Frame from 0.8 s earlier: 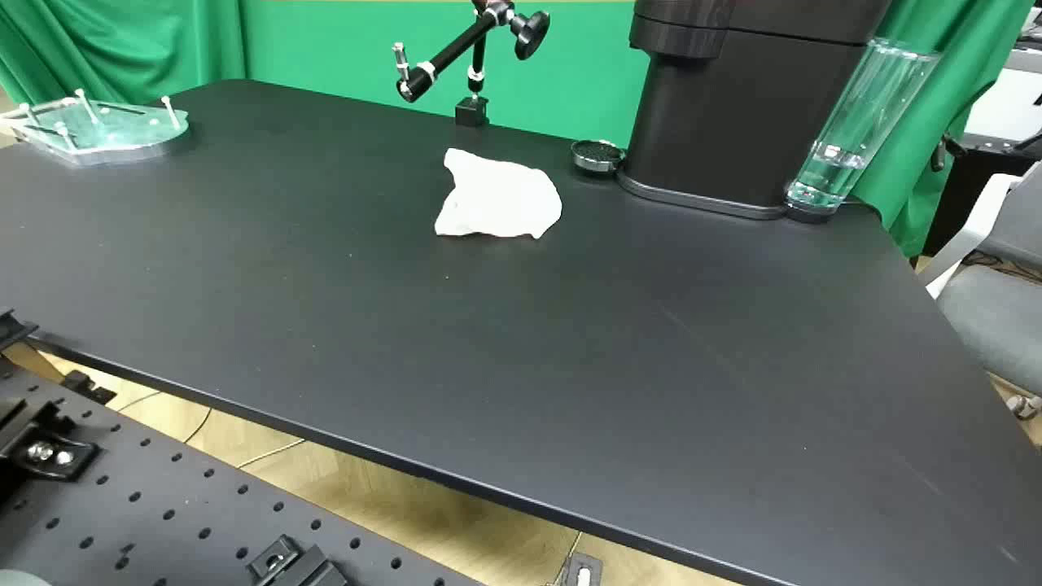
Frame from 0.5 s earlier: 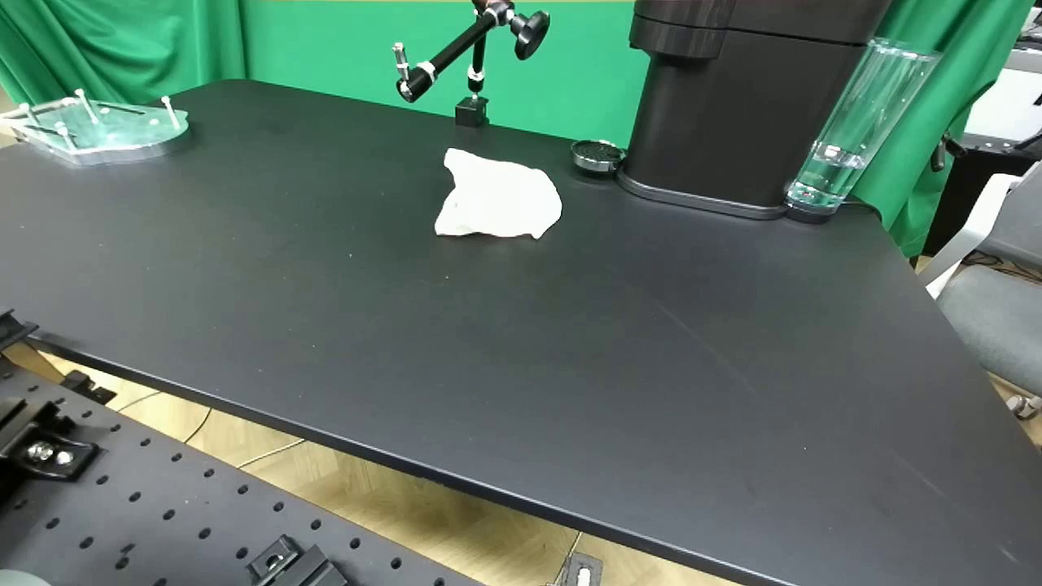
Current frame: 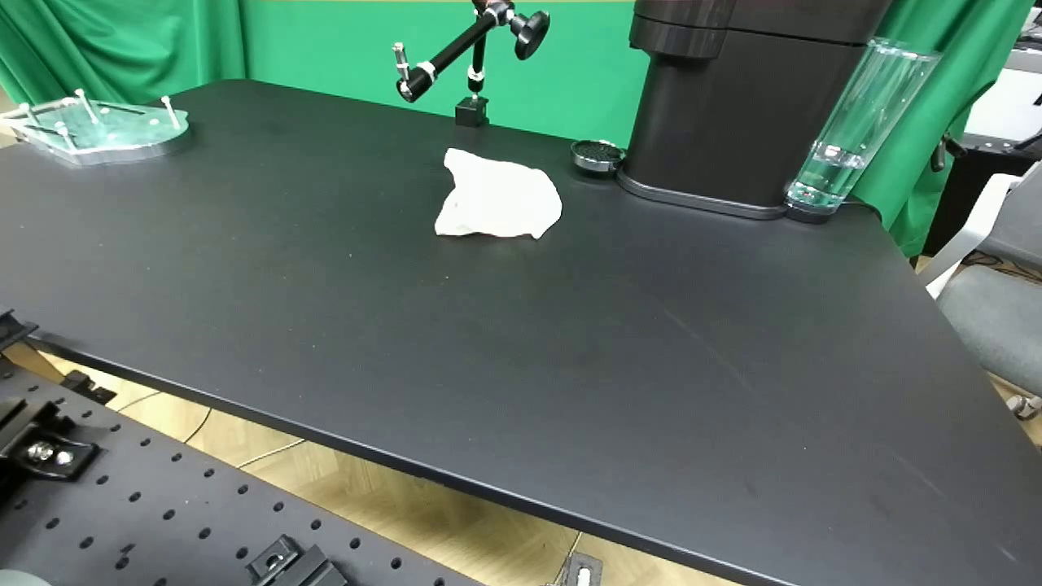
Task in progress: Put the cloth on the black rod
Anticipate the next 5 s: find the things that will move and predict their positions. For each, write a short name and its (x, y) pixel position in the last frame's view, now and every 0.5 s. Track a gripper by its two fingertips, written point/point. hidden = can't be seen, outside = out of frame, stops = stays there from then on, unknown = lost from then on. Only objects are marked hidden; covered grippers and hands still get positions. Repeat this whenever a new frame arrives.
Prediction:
white cloth: (498, 195) (498, 195) (498, 195) (498, 195) (498, 195) (498, 195) (498, 195) (498, 195) (498, 195) (492, 177) (486, 159)
gripper: outside outside (546, 52)/(441, 55) (552, 86)/(456, 91) (541, 100)/(453, 117) (524, 107)/(452, 129) (511, 127)/(442, 142) (509, 147)/(444, 160) (502, 158)/(439, 170) (492, 177)/(457, 183) (480, 166)/(478, 166)

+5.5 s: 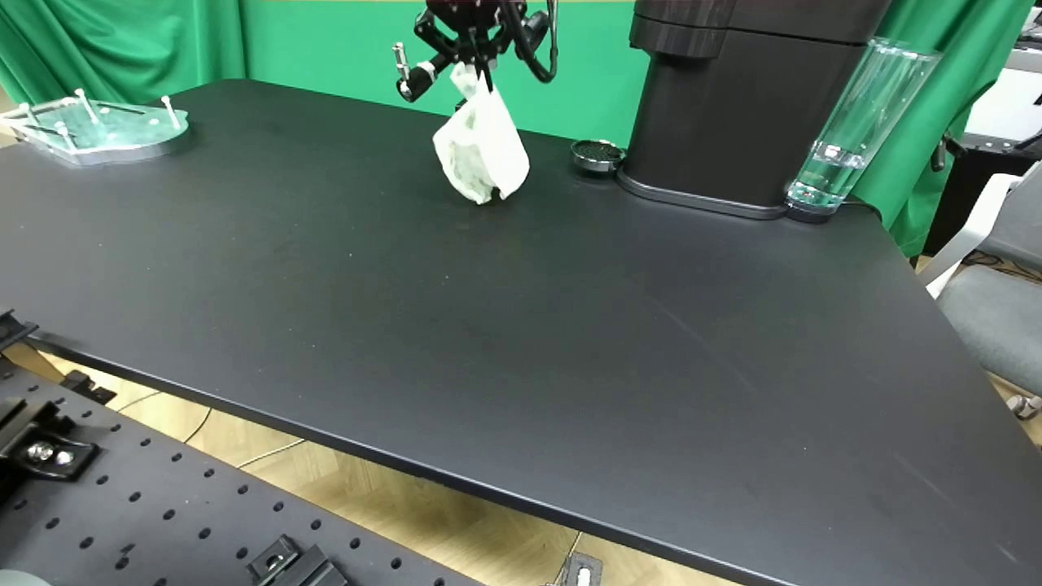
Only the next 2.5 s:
white cloth: (480, 142) (468, 94) (456, 46) (449, 52) (451, 63) (451, 65)
gripper: (488, 91)/(487, 91) outside outside (393, 3)/(392, 3) (402, 29)/(379, 36) (419, 16)/(364, 32)

